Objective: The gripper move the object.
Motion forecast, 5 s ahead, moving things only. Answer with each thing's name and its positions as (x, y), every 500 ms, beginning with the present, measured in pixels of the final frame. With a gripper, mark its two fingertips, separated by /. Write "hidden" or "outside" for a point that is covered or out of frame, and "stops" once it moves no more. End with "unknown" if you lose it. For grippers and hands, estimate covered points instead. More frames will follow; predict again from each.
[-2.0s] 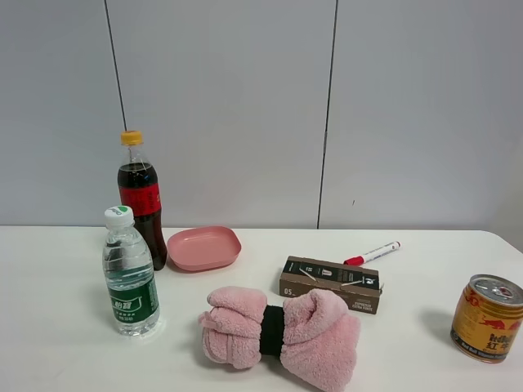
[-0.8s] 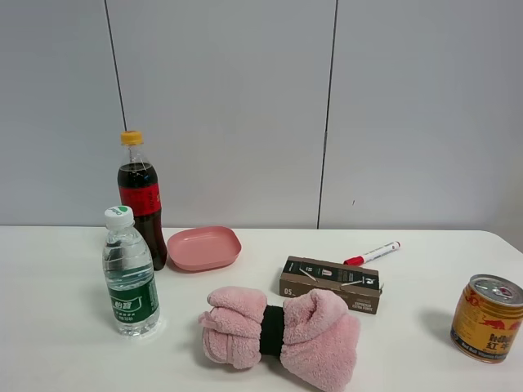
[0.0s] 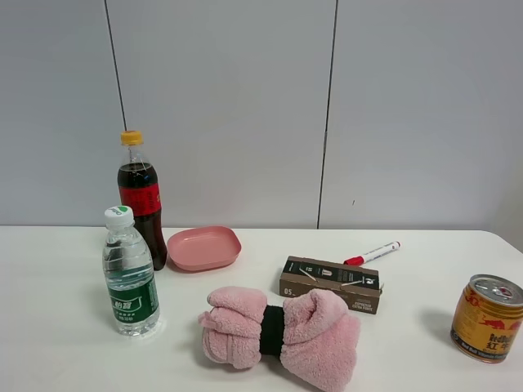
black robot gripper: outside outside outside (42, 31)/(108, 22) (131, 51)/(178, 65) (226, 126)/(242, 179) (254, 175)/(260, 273) (276, 229)/(282, 320) (278, 274)/(290, 354) (264, 290)/(269, 361) (258, 303)/(261, 372)

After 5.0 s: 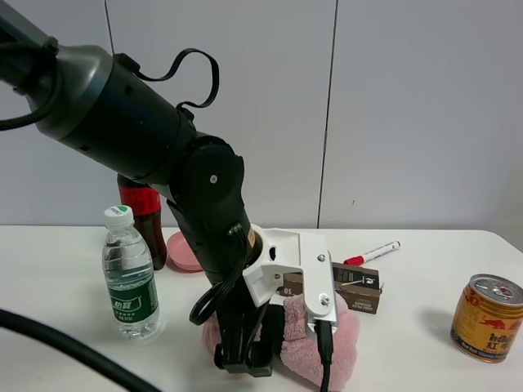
rolled pink towel with black band: (280, 335) (280, 333) (280, 335) (280, 335) (284, 327) (322, 238) (336, 107) (337, 60) (309, 101) (285, 123) (258, 152)
black robot gripper: (258, 303)/(261, 372) (260, 311)/(263, 380) (266, 302)/(268, 363) (264, 315)/(263, 375) (270, 319)/(269, 348) (308, 224)/(315, 255) (323, 106)/(351, 119) (322, 76)/(355, 82) (296, 118)/(321, 125) (272, 138)/(293, 145) (245, 164)/(264, 172)

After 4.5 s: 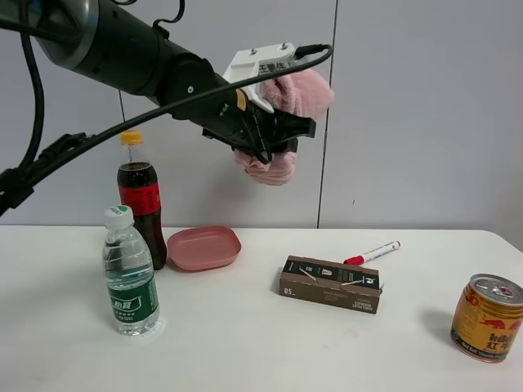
rolled pink towel with black band: (284, 124) (257, 153) (230, 181) (228, 180) (272, 191) (294, 199) (310, 195) (313, 207) (313, 212) (314, 218) (314, 222)
black robot gripper: (271, 139)/(292, 145) (244, 165)/(263, 173) (217, 191)/(234, 200) (215, 186)/(229, 198) (261, 189)/(265, 210) (285, 195)/(286, 215) (301, 191)/(302, 210) (305, 203)/(305, 221) (307, 206)/(304, 226) (309, 210)/(304, 231) (303, 198)/(307, 220)

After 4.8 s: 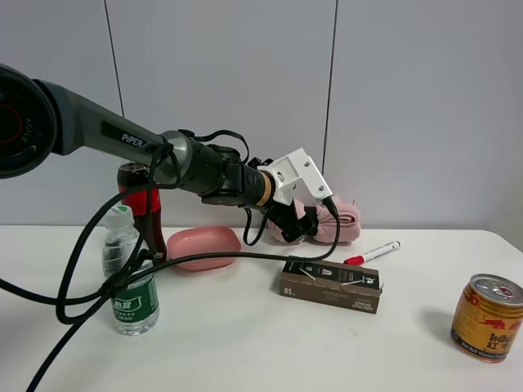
black robot gripper: (311, 212)/(303, 234) (291, 177)/(314, 198) (272, 142)/(324, 161) (236, 104)/(313, 122) (135, 54)/(213, 68) (34, 5)/(113, 14) outside outside outside outside outside

